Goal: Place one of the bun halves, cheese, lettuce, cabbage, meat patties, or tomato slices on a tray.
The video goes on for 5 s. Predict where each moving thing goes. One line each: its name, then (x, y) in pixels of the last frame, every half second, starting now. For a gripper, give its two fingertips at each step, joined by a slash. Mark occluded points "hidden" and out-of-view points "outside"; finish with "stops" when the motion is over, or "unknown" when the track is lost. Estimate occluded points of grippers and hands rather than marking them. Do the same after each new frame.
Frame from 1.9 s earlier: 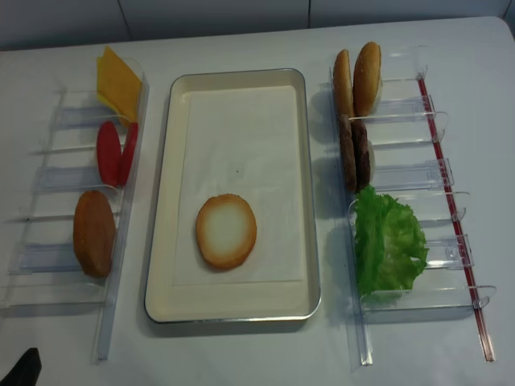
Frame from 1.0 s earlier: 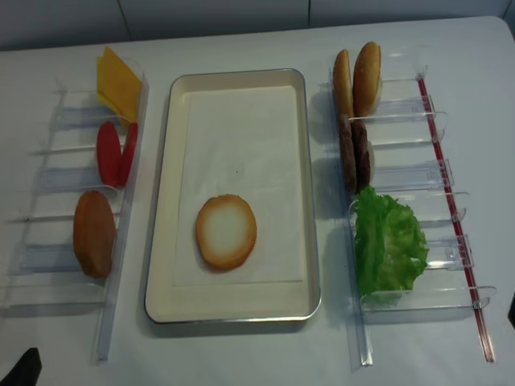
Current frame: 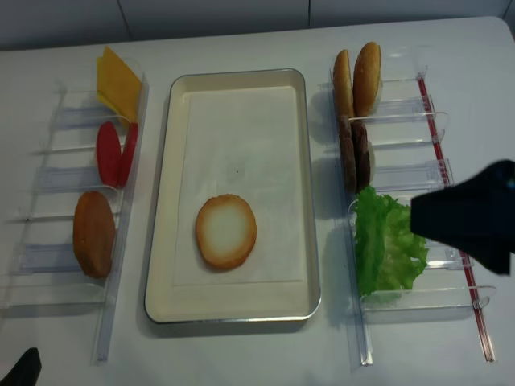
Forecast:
round green lettuce leaf: (371, 240) (371, 240) (371, 240) (371, 240) (371, 240) (371, 240) (373, 240) (369, 228) (353, 196) (308, 198) (253, 221)
right black gripper: (412, 211)/(412, 220) (372, 210)/(373, 218) (365, 222)/(381, 224) (359, 216)/(400, 216) (356, 222)/(391, 223) (358, 221)/(385, 221) (363, 222)/(375, 223) (362, 209)/(367, 211) (350, 175)/(356, 177) (304, 178)/(309, 181) (247, 199)/(253, 202)

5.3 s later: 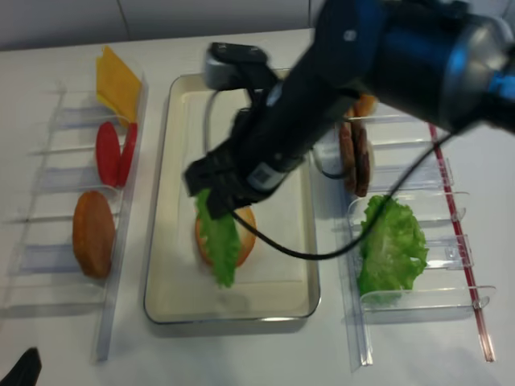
round green lettuce leaf: (218, 236) (213, 238) (208, 241) (215, 239) (219, 237) (221, 236) stops
right black gripper: (211, 212)/(216, 215) (211, 214)/(217, 216) (212, 215)/(217, 217) (221, 213)/(227, 215) (223, 209)/(230, 211) (220, 204)/(228, 205) (218, 191)/(228, 191) (227, 144)/(237, 147) (269, 96)/(280, 101) (344, 122)/(353, 131) (419, 147)/(427, 162)

